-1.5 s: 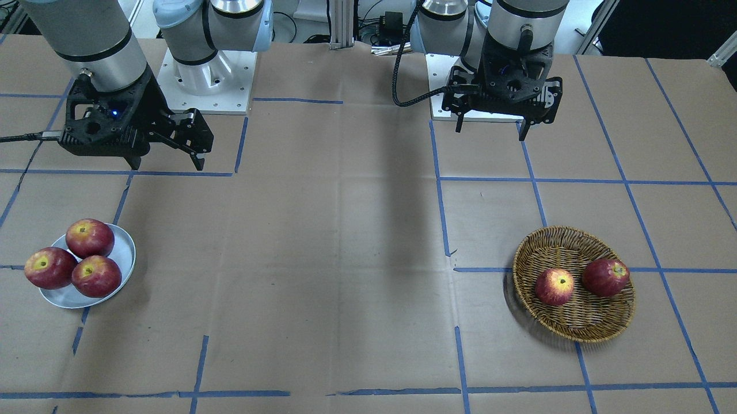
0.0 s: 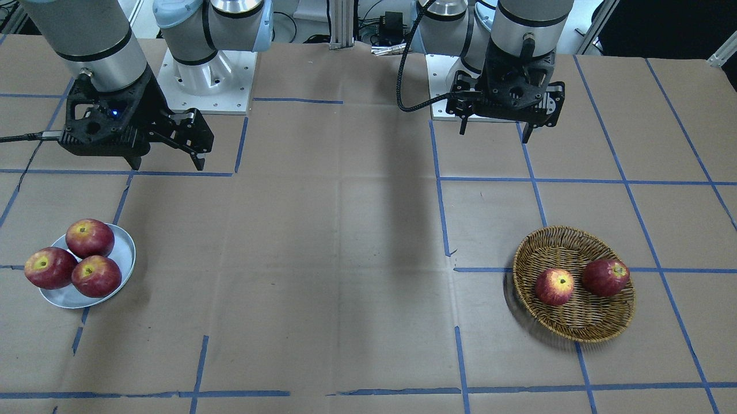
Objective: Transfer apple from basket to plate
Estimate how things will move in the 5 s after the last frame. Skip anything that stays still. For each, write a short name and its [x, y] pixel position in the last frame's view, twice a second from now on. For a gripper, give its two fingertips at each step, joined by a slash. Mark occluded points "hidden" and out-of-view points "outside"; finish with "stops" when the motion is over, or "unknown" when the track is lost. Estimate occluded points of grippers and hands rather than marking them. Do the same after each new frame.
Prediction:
robot's left gripper: [523, 141]/[467, 132] [527, 145]/[470, 136] [550, 182]/[495, 169] [578, 220]/[526, 204] [592, 257]/[543, 240] [588, 283]/[544, 264] [581, 294]/[540, 273] [575, 294]/[536, 274] [570, 292]/[533, 273] [562, 290]/[536, 277] [568, 294]/[545, 284]

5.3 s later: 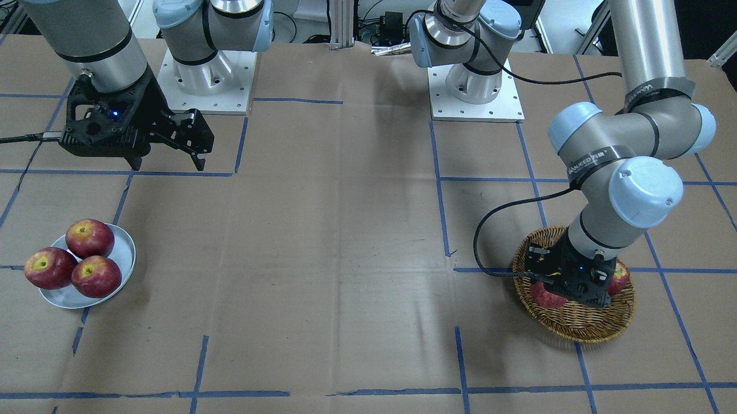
red-yellow apple: [549, 291] [479, 280] [408, 268] [368, 272] [337, 281] [333, 281] [336, 278] stops
robot's left gripper: [558, 290]/[533, 281] [495, 273]/[469, 267] [419, 260]/[395, 257] [356, 274]/[333, 272] [342, 279]/[319, 277] [345, 272]/[323, 270] [347, 272]/[324, 269] [356, 273]/[315, 269] [379, 268]/[333, 262] [462, 217]/[409, 208] [521, 171]/[466, 161]
robot's right gripper: [200, 165]/[143, 165] [201, 165]/[143, 165] [201, 165]/[143, 165] [201, 165]/[143, 165] [201, 165]/[143, 165] [201, 165]/[143, 165] [201, 165]/[143, 165] [201, 165]/[143, 165] [201, 165]/[143, 165] [201, 168]/[143, 168] [263, 195]/[205, 195]

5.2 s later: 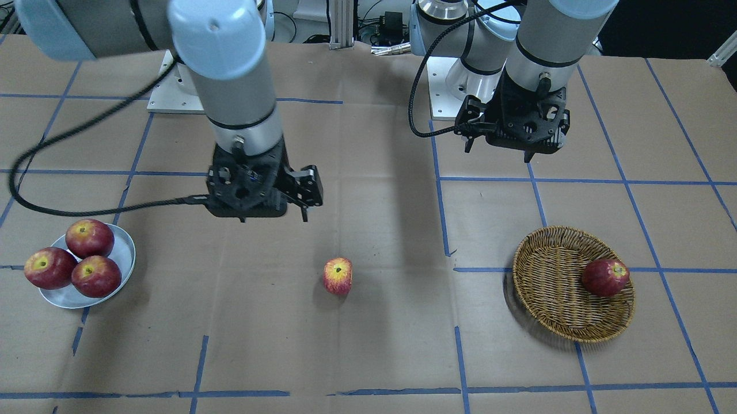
red-yellow apple: [337, 276] [337, 276] [337, 276] [336, 277] [330, 277] [268, 264] [176, 250] [112, 243] [69, 241] [57, 243] [63, 247]
robot's right gripper: [301, 214]/[245, 214] [362, 259]/[314, 258] [359, 278]/[316, 277] [356, 277]/[316, 276] [346, 279]/[321, 278] [285, 264]/[257, 262] [164, 246]/[132, 246] [87, 230]/[55, 233] [77, 236]/[47, 240] [75, 247]/[46, 251] [79, 249]/[47, 254]

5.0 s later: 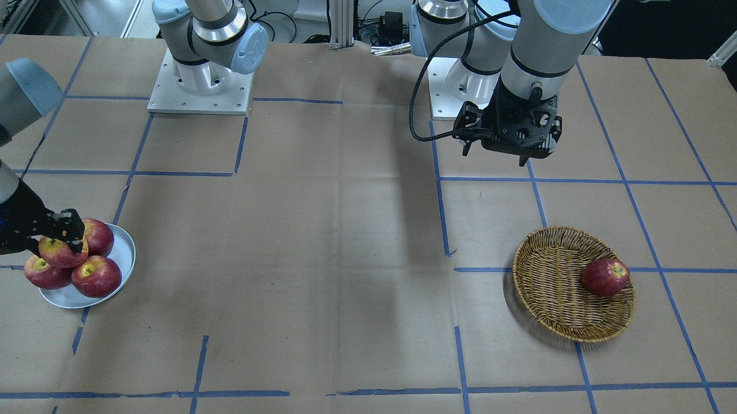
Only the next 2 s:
robot's right gripper: [80, 249]/[45, 253] [71, 244]/[17, 250] [101, 213]/[41, 219] [188, 173]/[132, 176] [194, 153]/[136, 154]

